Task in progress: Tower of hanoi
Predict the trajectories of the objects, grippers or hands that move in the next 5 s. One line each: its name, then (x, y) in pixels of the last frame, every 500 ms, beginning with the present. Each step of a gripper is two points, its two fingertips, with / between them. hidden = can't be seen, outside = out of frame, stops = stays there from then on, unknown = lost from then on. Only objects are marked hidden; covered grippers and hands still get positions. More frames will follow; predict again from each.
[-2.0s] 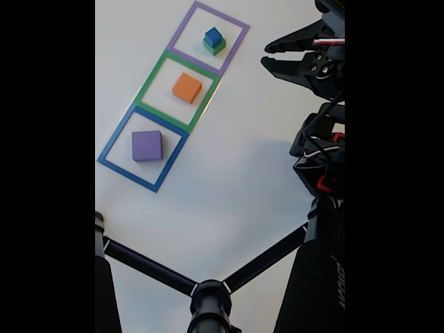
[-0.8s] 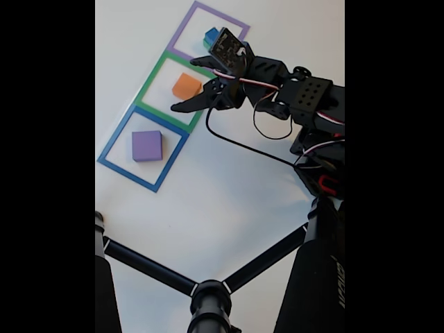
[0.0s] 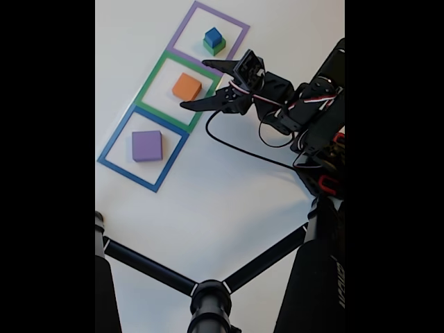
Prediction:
orange cube: (187, 88) (187, 88) (187, 88) (187, 88) (187, 88) (188, 87) (187, 84) (183, 76) (185, 72) (208, 81) (230, 90)
black robot gripper: (203, 62)/(180, 105) (201, 67)/(179, 108) (196, 66)/(175, 106) (194, 67)/(174, 105) (195, 70)/(175, 104) (195, 72)/(178, 100) (194, 72)/(179, 95) (190, 64)/(175, 88) (191, 59)/(176, 85) (212, 65)/(200, 97) (233, 70)/(224, 109)

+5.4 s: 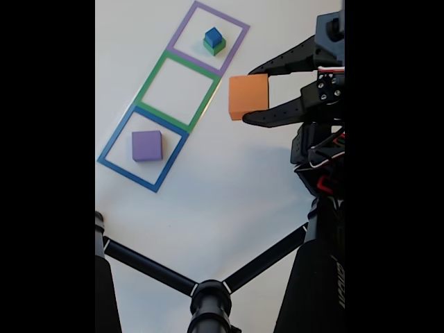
orange cube: (248, 97) (170, 123) (146, 128) (146, 133) (146, 139) (145, 143) stops
black robot gripper: (249, 74)/(243, 119) (171, 105)/(166, 139) (148, 111)/(141, 142) (147, 117)/(141, 147) (146, 123)/(141, 152) (145, 128)/(141, 157) (144, 128)/(141, 161) (148, 117)/(145, 149) (157, 96)/(154, 113) (236, 49)/(231, 59) (278, 22)/(272, 30)

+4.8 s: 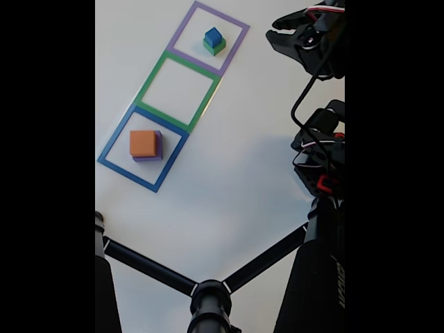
small blue cube: (213, 37) (213, 37) (213, 37) (213, 37) (213, 37) (213, 37) (213, 37) (213, 37) (213, 28) (216, 25) (226, 40)
black robot gripper: (273, 25)/(266, 34) (287, 17)/(280, 25) (257, 4)/(226, 37) (232, 13)/(201, 40) (225, 18)/(195, 43) (225, 19)/(197, 46) (220, 27)/(201, 42) (218, 29)/(203, 40) (217, 19)/(204, 32) (220, 15)/(207, 31) (228, 29)/(216, 49)

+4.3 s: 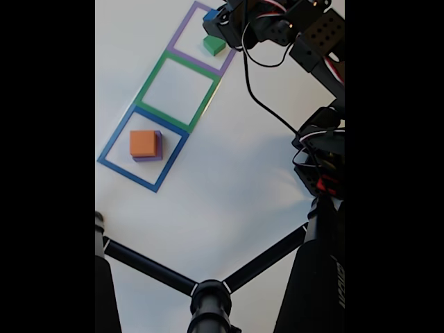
small blue cube: (212, 19) (222, 34) (232, 50) (210, 66) (189, 77) (184, 81) (182, 85) stops
black robot gripper: (217, 10)/(203, 24) (225, 24)/(212, 42) (232, 37)/(222, 60) (211, 55)/(201, 75) (191, 68)/(182, 84) (186, 72)/(176, 86) (183, 76)/(175, 89) (183, 76)/(169, 101) (182, 46)/(176, 57) (229, 0)/(222, 8) (267, 0)/(259, 0)

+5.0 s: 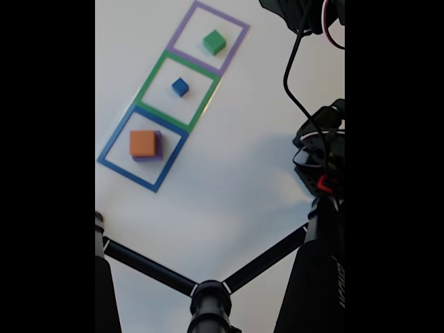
green cube: (214, 43) (214, 43) (214, 43) (214, 43) (214, 43) (214, 43) (212, 36) (209, 29) (206, 22) (216, 23) (216, 36)
black robot gripper: (267, 0)/(259, 0) (255, 6)/(238, 16) (244, 13)/(216, 32) (239, 24)/(209, 46) (234, 30)/(205, 52) (226, 32)/(199, 54) (222, 25)/(198, 46) (218, 19)/(197, 37) (214, 12)/(196, 28) (226, 9)/(207, 33) (223, 18)/(207, 49)

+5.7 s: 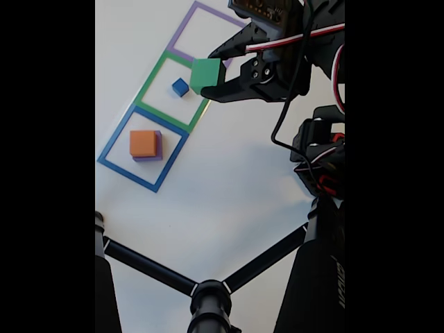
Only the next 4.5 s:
green cube: (208, 76) (169, 104) (146, 123) (140, 130) (138, 137) stops
black robot gripper: (209, 57)/(201, 92) (170, 88)/(165, 117) (146, 110)/(142, 136) (140, 117)/(136, 142) (138, 124)/(135, 148) (141, 121)/(137, 145) (143, 112)/(140, 133) (146, 103)/(143, 122) (210, 64)/(207, 75) (244, 44)/(240, 55)

